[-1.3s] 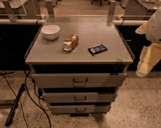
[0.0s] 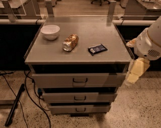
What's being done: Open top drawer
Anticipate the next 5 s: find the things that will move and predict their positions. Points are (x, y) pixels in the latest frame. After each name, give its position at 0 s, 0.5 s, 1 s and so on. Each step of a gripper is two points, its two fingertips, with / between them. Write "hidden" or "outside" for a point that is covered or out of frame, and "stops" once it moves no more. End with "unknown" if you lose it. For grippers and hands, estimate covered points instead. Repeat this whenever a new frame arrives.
robot gripper: (127, 45)/(127, 84) (119, 57)/(117, 92) (116, 61)/(114, 95) (115, 67)/(114, 99) (116, 69)/(115, 101) (115, 70)/(114, 102) (112, 71)/(111, 103) (108, 69)/(108, 102) (105, 69)/(106, 100) (103, 68)/(104, 98) (103, 69)/(103, 97)

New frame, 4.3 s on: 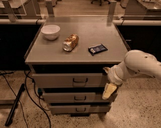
gray drawer with black handle: (80, 80) (80, 80) (80, 80) (80, 80) (80, 80) (80, 80) (80, 81) (80, 83) (80, 85) (80, 87) (80, 87)
robot gripper: (103, 68)/(104, 98) (103, 69)/(104, 98) (102, 69)/(103, 97) (102, 69)/(103, 96) (102, 70)/(104, 97) (102, 70)/(105, 97) (104, 72)/(109, 98) (107, 74)/(116, 99) (108, 78)/(120, 100) (109, 80)/(123, 100) (109, 80)/(123, 99)

